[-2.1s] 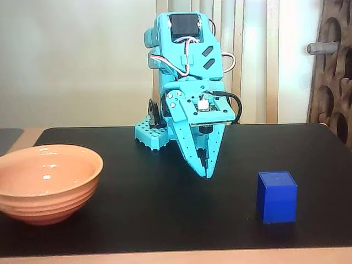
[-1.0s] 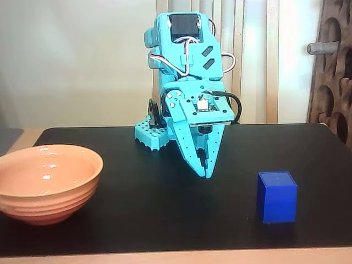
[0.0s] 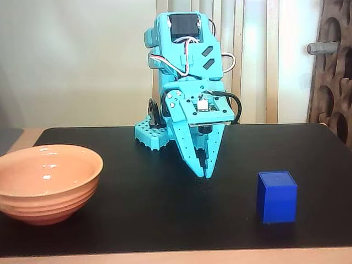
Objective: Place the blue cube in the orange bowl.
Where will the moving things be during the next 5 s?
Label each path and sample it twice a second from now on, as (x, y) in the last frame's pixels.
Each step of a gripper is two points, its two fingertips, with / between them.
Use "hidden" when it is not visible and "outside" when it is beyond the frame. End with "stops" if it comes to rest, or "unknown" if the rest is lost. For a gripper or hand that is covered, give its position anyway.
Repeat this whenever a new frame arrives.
gripper: (205, 178)/(204, 178) (200, 180)/(153, 183) (200, 177)/(135, 181) (203, 175)/(136, 179) (212, 174)/(141, 180) (215, 175)/(163, 180) (222, 168)/(166, 173) (236, 168)/(182, 179) (256, 136)/(204, 151) (276, 123)/(228, 142) (283, 140)/(234, 158)

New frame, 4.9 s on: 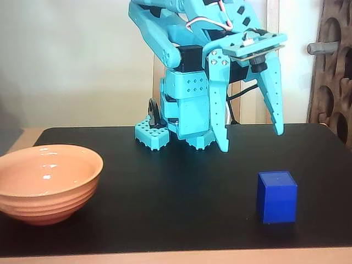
gripper: (281, 137)/(232, 155) (294, 149)/(244, 168) (312, 152)/(265, 173) (304, 156)/(256, 177) (298, 170)/(250, 188) (296, 178)/(247, 195) (302, 170)/(254, 190) (301, 174)/(253, 192) (297, 188)/(250, 204) (297, 195)/(249, 210) (300, 196)/(253, 211)

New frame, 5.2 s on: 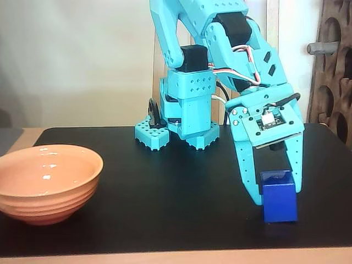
blue cube: (279, 196) (283, 188) (284, 177) (277, 147) (235, 105) (163, 73) (103, 49) (65, 62) (49, 100) (35, 121) (32, 136)
gripper: (300, 196)/(267, 207) (300, 196)/(270, 206) (304, 179)/(273, 192) (304, 151)/(272, 167) (262, 109)/(225, 122) (187, 75)/(148, 83) (127, 55)/(90, 60) (78, 65)/(47, 68) (74, 120)/(46, 120) (46, 132)/(24, 129) (49, 154)/(28, 150)

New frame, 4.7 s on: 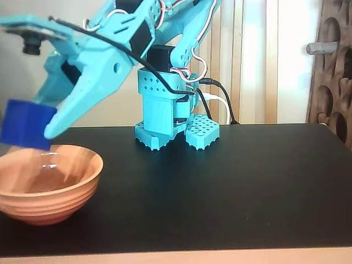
blue cube: (29, 125) (34, 144) (37, 166) (41, 177) (43, 181) stops
gripper: (43, 138)/(22, 135) (49, 156)/(28, 152) (49, 176)/(31, 170) (52, 191)/(34, 184) (55, 197)/(37, 190) (53, 191)/(20, 179) (32, 152)/outside (97, 138)/(37, 138) (188, 141)/(115, 151) (231, 150)/(161, 164) (238, 160)/(173, 174)

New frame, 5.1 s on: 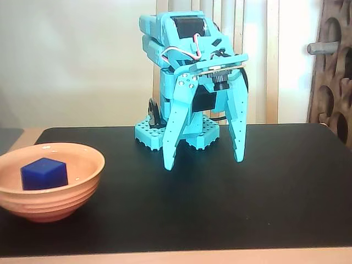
gripper: (238, 160)/(174, 174) (237, 166)/(177, 179) (227, 172)/(169, 183) (208, 179)/(158, 184) (203, 180)/(190, 181) (203, 178)/(203, 178) stops

